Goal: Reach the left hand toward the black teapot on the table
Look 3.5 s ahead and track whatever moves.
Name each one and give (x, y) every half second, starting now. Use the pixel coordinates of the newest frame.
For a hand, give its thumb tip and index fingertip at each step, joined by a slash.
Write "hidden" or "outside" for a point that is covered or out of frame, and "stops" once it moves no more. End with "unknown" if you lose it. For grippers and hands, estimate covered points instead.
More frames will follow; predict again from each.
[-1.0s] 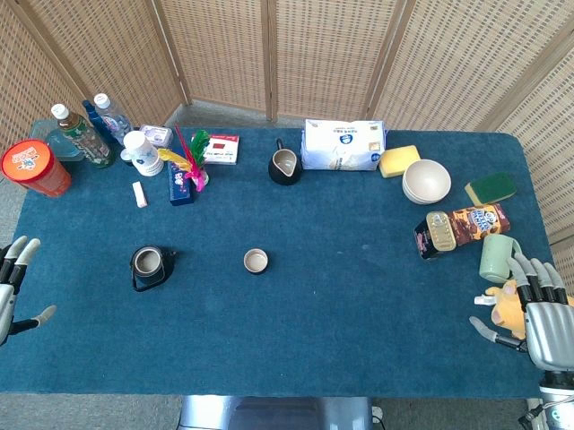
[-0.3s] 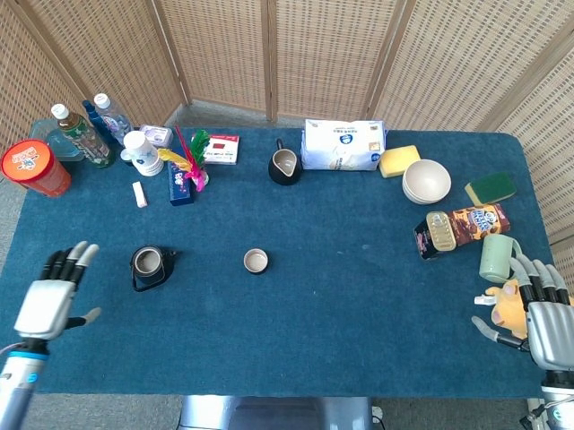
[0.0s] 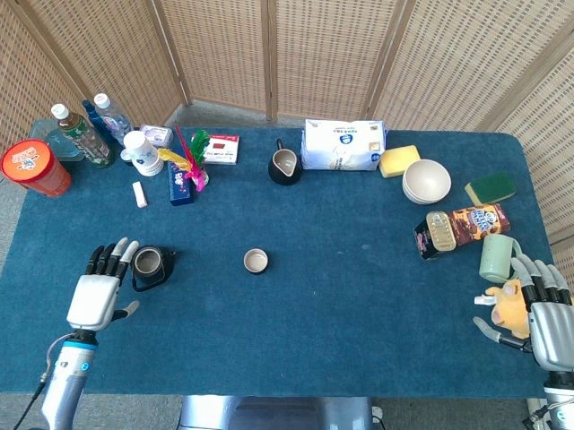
black teapot: (152, 266) (152, 265) (152, 260) (152, 255) (152, 255) (152, 255) (151, 254) (158, 255)
left robot hand: (137, 304)/(136, 243) (155, 288)/(152, 227) (153, 277)/(144, 215) (157, 254)/(139, 220) (148, 242)/(138, 231) (145, 239)/(137, 232) (152, 238)/(144, 231) (160, 240)/(151, 231)

